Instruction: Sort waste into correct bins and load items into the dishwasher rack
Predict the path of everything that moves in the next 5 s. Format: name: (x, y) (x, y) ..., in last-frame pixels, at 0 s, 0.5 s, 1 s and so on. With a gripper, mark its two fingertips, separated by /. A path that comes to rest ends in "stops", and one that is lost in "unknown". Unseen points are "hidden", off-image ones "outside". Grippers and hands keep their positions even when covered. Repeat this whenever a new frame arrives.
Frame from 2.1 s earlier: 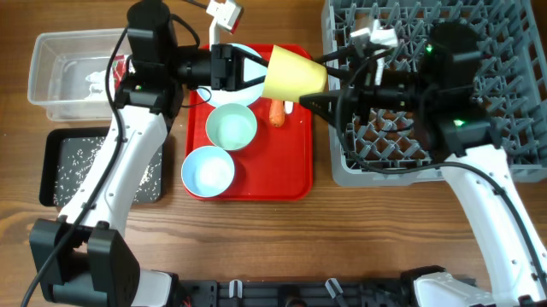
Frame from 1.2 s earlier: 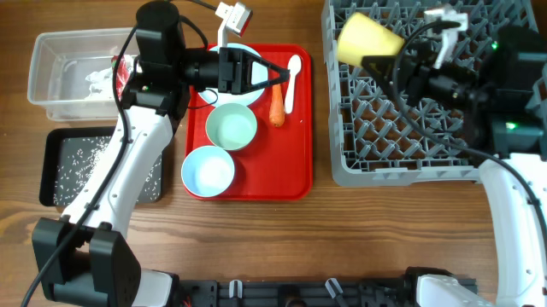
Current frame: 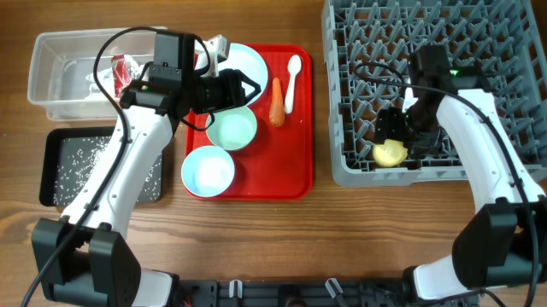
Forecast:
robot's left gripper: (246, 92)/(259, 89) (241, 96)/(254, 93) (216, 114)/(232, 110) (247, 87)/(276, 90) (259, 96)/(286, 102) (267, 99)/(288, 105) (280, 108)/(298, 109) (276, 106)/(297, 106) (273, 107)/(298, 107) (274, 110)/(295, 110) (276, 114)/(295, 114)
robot's right gripper: (377, 141)/(415, 149) (371, 89)/(415, 96) (316, 64)/(356, 62) (319, 67)/(363, 68) (330, 87)/(375, 88) stops

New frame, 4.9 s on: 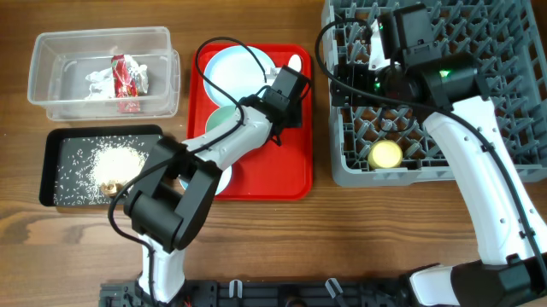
green bowl: (232, 128) (232, 128) (232, 128) (232, 128) (232, 128) (232, 128) (232, 128) (232, 128) (235, 127) (246, 116) hidden
robot's left gripper: (275, 111)/(296, 111) (282, 116)/(292, 116) (247, 89)/(260, 88) (98, 146)/(105, 135) (120, 163)/(124, 152) (124, 177)/(135, 152) (159, 140)/(192, 126) (145, 135)/(180, 117) (121, 144)/(159, 119) stops
robot's right gripper: (332, 88)/(378, 89) (332, 88)/(378, 88) (332, 87)/(378, 87) (332, 86)/(378, 86) (332, 86)/(378, 86) (332, 86)/(378, 85) (330, 83)/(376, 82) (240, 98)/(275, 96) (249, 126)/(271, 131) (263, 133)/(264, 133) outside

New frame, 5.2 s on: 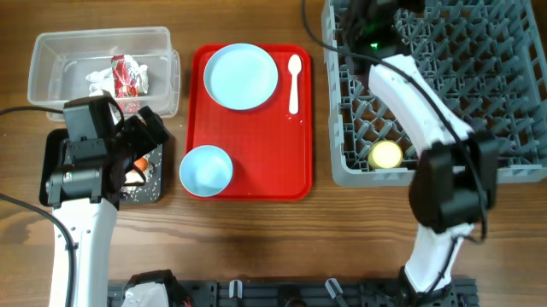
green bowl: hidden (404, 12) (391, 14) (377, 16) (363, 23) (353, 33) stops
light blue bowl: (206, 171) (206, 171) (206, 171) (206, 171) (206, 171) (206, 171) (206, 171) (206, 171) (209, 165) (275, 102) (365, 43)
robot's right gripper: outside outside outside outside (353, 9)/(372, 2) (304, 18)/(334, 5) (237, 105)/(271, 82) (219, 163)/(243, 160) (231, 161)/(237, 161) (280, 133)/(280, 133) (418, 37)/(418, 38)

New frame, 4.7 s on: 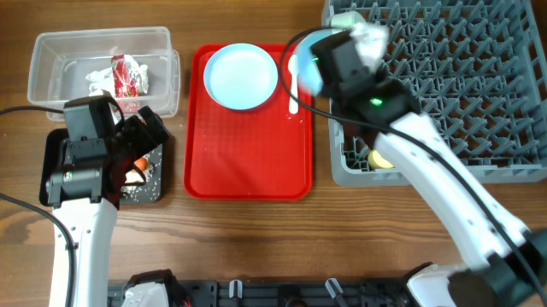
light blue bowl: (319, 62) (397, 31) (379, 59) (369, 69) (359, 78) (357, 80) (357, 80) (357, 80) (357, 80) (357, 80) hidden
light blue plate: (241, 77) (241, 77) (241, 77) (241, 77) (241, 77) (241, 77) (241, 77) (240, 78) (234, 86) (248, 72) (295, 37)
robot's right gripper: (358, 66)/(359, 66) (406, 38)/(406, 38) (385, 56)/(385, 56) (360, 68)/(387, 50) (330, 25)/(365, 17) (250, 91)/(290, 73) (246, 92)/(280, 104) (258, 93)/(278, 105) (267, 100)/(267, 100) (277, 103)/(277, 104) (375, 24)/(376, 24)

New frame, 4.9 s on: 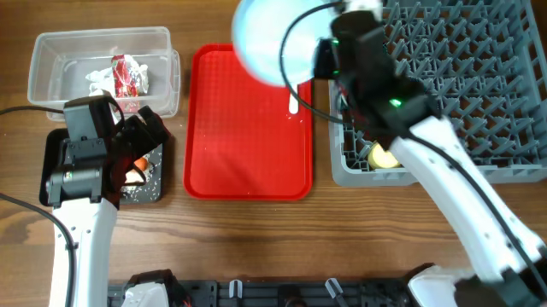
light blue plate: (284, 36) (339, 41) (394, 46) (407, 50) stops
white plastic spoon: (294, 83) (294, 83) (294, 83) (294, 83) (294, 83) (294, 83) (294, 83) (294, 83) (293, 83) (289, 84) (270, 96)
robot's right gripper: (338, 36)/(339, 36) (472, 15)/(472, 16) (440, 20)/(440, 20) (402, 29)/(445, 14) (260, 75)/(303, 54) (236, 76)/(275, 68) (260, 67)/(287, 68) (277, 65)/(302, 69) (289, 71)/(298, 73) (279, 80)/(286, 81) (269, 92)/(270, 92)

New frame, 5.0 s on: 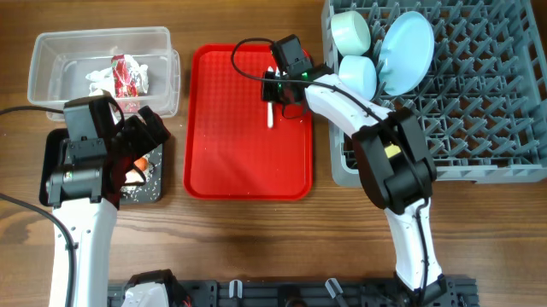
white plastic spoon: (270, 96) (373, 84) (427, 118) (402, 134) (398, 138) stops
robot's left gripper: (120, 144)/(158, 119) (120, 144)/(158, 119) (120, 144)/(158, 119) (120, 144)/(158, 119) (120, 144)/(158, 119) (120, 144)/(158, 119) (120, 144)/(158, 119) (120, 144)/(158, 119) (120, 144)/(158, 119) (122, 153)/(160, 129) (127, 165)/(168, 154)
robot's right gripper: (269, 92)/(270, 92) (382, 62)/(383, 62) (437, 125)/(438, 127) (410, 113)/(416, 136) (422, 90)/(453, 130) (426, 109)/(475, 127) (388, 140)/(438, 132) (369, 167)/(413, 154) stops

